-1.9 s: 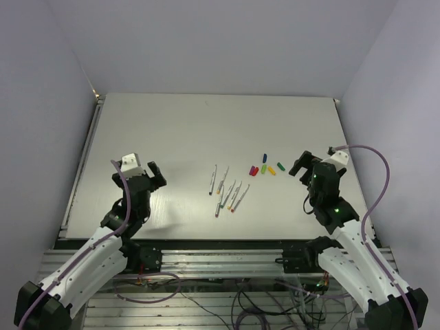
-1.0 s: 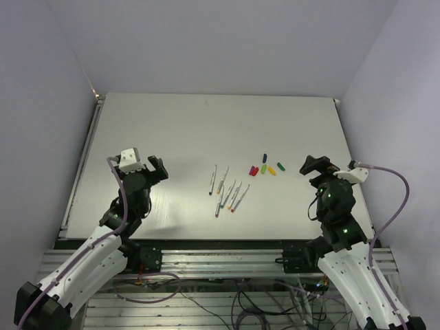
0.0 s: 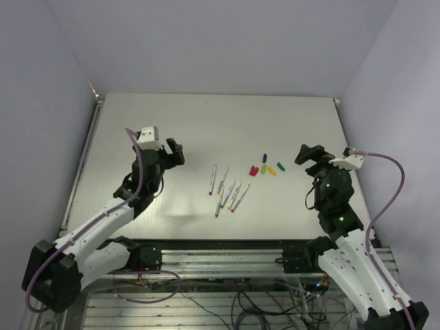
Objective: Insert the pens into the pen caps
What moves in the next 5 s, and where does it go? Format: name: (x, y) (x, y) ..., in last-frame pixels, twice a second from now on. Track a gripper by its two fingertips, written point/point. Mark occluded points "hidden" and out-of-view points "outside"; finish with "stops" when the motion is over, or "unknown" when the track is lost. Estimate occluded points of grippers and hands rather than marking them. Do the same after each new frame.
white pen with blue end: (213, 179) (213, 179) (213, 179) (213, 179) (213, 179) (213, 179) hidden hidden hidden hidden (200, 168)
robot's left gripper: (159, 148)/(180, 146) (188, 157)/(208, 159) (196, 162)/(210, 164) (204, 168)/(218, 171) (205, 173)/(218, 176) (204, 177)/(216, 180) (208, 179)/(209, 179) (208, 180)/(208, 180) (202, 182)/(202, 182) (201, 175)/(201, 175) (197, 178)/(197, 178)
robot's right gripper: (304, 144)/(326, 156) (307, 148)/(326, 159) (308, 150)/(326, 160) (308, 152)/(325, 162) (308, 153)/(325, 163) (308, 154)/(325, 163) (308, 156)/(324, 165) (303, 154)/(319, 163) (291, 148)/(306, 155) (279, 152)/(291, 155) (267, 149)/(278, 151)

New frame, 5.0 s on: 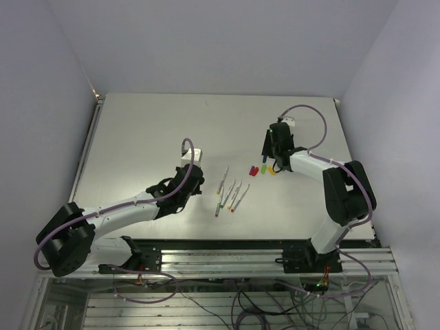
white pen with blue end: (200, 168) (200, 168) (200, 168) (200, 168) (205, 170) (219, 167) (233, 159) stops
blue pen cap: (265, 158) hidden hidden hidden (265, 146) (262, 142) (257, 136) (253, 132) (245, 136) (243, 134) (241, 133)
robot's left gripper: (197, 178)/(197, 178) (198, 178)/(198, 178) (197, 179)/(197, 179) (197, 178)/(197, 178) (201, 176)/(201, 176) (218, 171)/(218, 171) (234, 162)/(234, 162) (234, 160)/(234, 160) (234, 161)/(234, 161) stops
robot's right gripper: (266, 149)/(277, 151) (258, 151)/(269, 152) (259, 155)/(268, 156) (263, 155)/(264, 155) (264, 144)/(265, 144) (263, 140)/(264, 140) (258, 131)/(259, 131) (255, 127)/(256, 127) (246, 132)/(246, 132) (247, 127)/(247, 126) (242, 129)/(243, 129)

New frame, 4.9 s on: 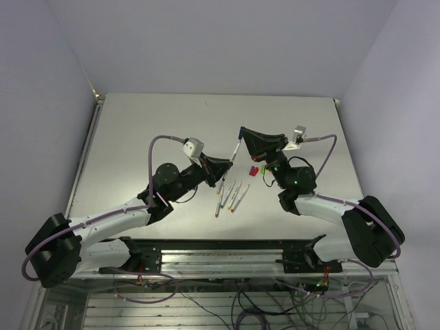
white pen with blue end: (232, 159) (231, 161) (230, 161) (230, 161) (230, 160) (230, 159) (228, 159) (225, 158) (222, 156) (218, 149) (215, 142)
blue pen cap: (241, 133) (241, 133) (241, 133) (241, 133) (240, 134) (238, 135) (232, 142) (228, 142) (223, 140) (219, 133) (215, 127)
robot's left gripper: (232, 163)/(232, 163) (231, 164)/(231, 164) (230, 163)/(230, 163) (230, 163)/(230, 163) (229, 162)/(229, 162) (229, 161)/(229, 161) (228, 159)/(228, 159) (226, 157)/(226, 157) (223, 157)/(223, 157) (218, 156)/(218, 156) (215, 141)/(215, 141)
robot's right gripper: (243, 129)/(244, 128) (242, 129)/(243, 129) (243, 129)/(243, 129) (243, 129)/(243, 129) (242, 129)/(243, 129) (239, 131)/(240, 131) (234, 139)/(234, 138) (230, 139)/(231, 138) (224, 140)/(225, 139) (220, 142)/(221, 142) (213, 150)/(214, 150)

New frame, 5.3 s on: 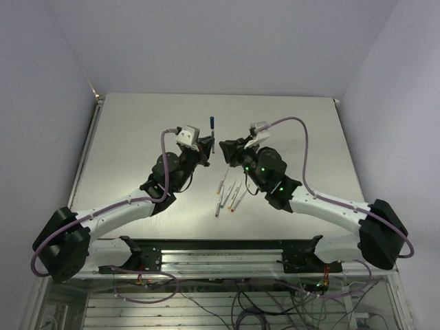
white pen with blue end: (212, 137) (204, 142) (194, 148) stops
blue pen cap: (212, 122) hidden hidden hidden hidden hidden (192, 137) stops
robot's left gripper: (213, 138)/(213, 138) (198, 138)/(198, 138) (192, 151)/(192, 151) (190, 149)/(196, 148) (187, 145)/(198, 144) (191, 146)/(203, 146) (211, 165)/(220, 168) (218, 170)/(227, 173) (220, 176)/(228, 179) (218, 178)/(224, 181) (218, 181)/(218, 181)
robot's right gripper: (221, 142)/(225, 141) (248, 147)/(256, 147) (249, 154)/(261, 155) (246, 157)/(262, 159) (249, 158)/(267, 161) (261, 159)/(277, 164) (270, 163)/(284, 169) (270, 165)/(283, 170) stops

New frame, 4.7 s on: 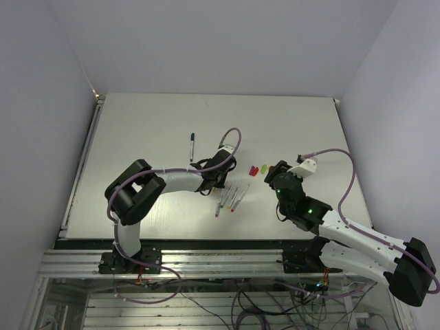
white pen with yellow end: (222, 179) (221, 179) (220, 178) (220, 172) (222, 167) (225, 162) stops
robot's left gripper: (217, 180)/(221, 181) (219, 181)/(219, 181) (217, 180)/(217, 180) (222, 169)/(222, 169) (223, 170)/(223, 170) (224, 166)/(224, 166) stops
robot's right gripper: (272, 166)/(283, 171) (273, 166)/(283, 171) (291, 162)/(299, 167) (276, 171)/(281, 172) (270, 164)/(278, 165) (268, 169)/(276, 170) (268, 169)/(275, 170) (270, 169)/(272, 169) (267, 166)/(271, 167) stops

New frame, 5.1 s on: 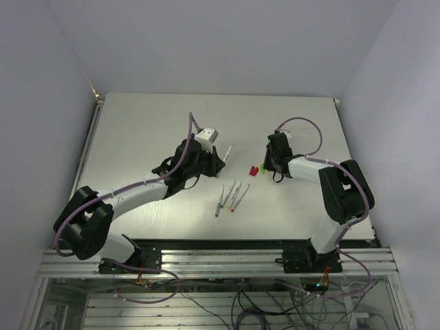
white pen with yellow end: (224, 161) (224, 160) (228, 162) (232, 164) (239, 169) (247, 171) (251, 170) stops
robot's left gripper: (224, 164)/(224, 164) (224, 163)/(224, 163) (224, 163)/(224, 163) (225, 164)/(225, 164) (240, 174)/(240, 174) (249, 177)/(249, 177) (250, 174)/(250, 174) stops
robot's right gripper: (266, 165)/(270, 166) (266, 166)/(269, 167) (266, 168)/(268, 168) (273, 158)/(275, 158) (271, 142)/(273, 142) stops

